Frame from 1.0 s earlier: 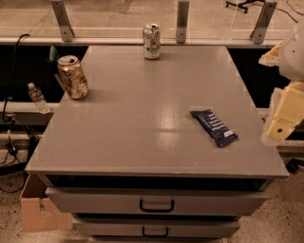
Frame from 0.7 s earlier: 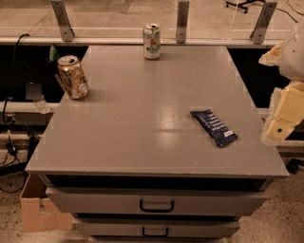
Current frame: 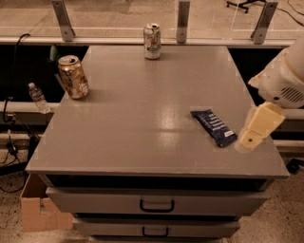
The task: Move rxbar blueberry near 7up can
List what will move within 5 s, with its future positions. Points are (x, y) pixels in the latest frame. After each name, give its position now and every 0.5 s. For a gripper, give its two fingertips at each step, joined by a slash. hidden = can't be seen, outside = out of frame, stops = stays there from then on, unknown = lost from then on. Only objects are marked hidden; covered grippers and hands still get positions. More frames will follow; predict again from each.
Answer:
dark blue rxbar blueberry bar: (214, 127) (214, 127) (214, 127) (214, 127) (213, 132) (220, 120) (230, 107) (234, 92) (220, 84) (202, 65) (184, 55)
robot gripper: (241, 149)/(250, 82) (222, 149)/(238, 92) (207, 149)/(227, 98) (204, 145)/(218, 108) (203, 136)/(210, 121) (212, 125)/(218, 113) (222, 112)/(228, 97) (226, 97)/(232, 80) (213, 87)/(219, 73) (194, 68)/(200, 55) (177, 57)/(183, 47)

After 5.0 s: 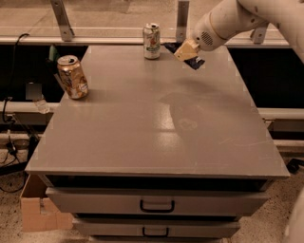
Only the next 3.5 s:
dark blue rxbar blueberry bar: (184, 55) (175, 56) (169, 57) (166, 58) (165, 64) (165, 68) stops
robot gripper: (177, 57)/(183, 47) (168, 57)/(174, 47) (162, 58)/(168, 48) (160, 60)/(166, 49) (154, 62)/(164, 47) (156, 65)/(170, 43) (171, 67)/(190, 42) (186, 69)/(210, 42)

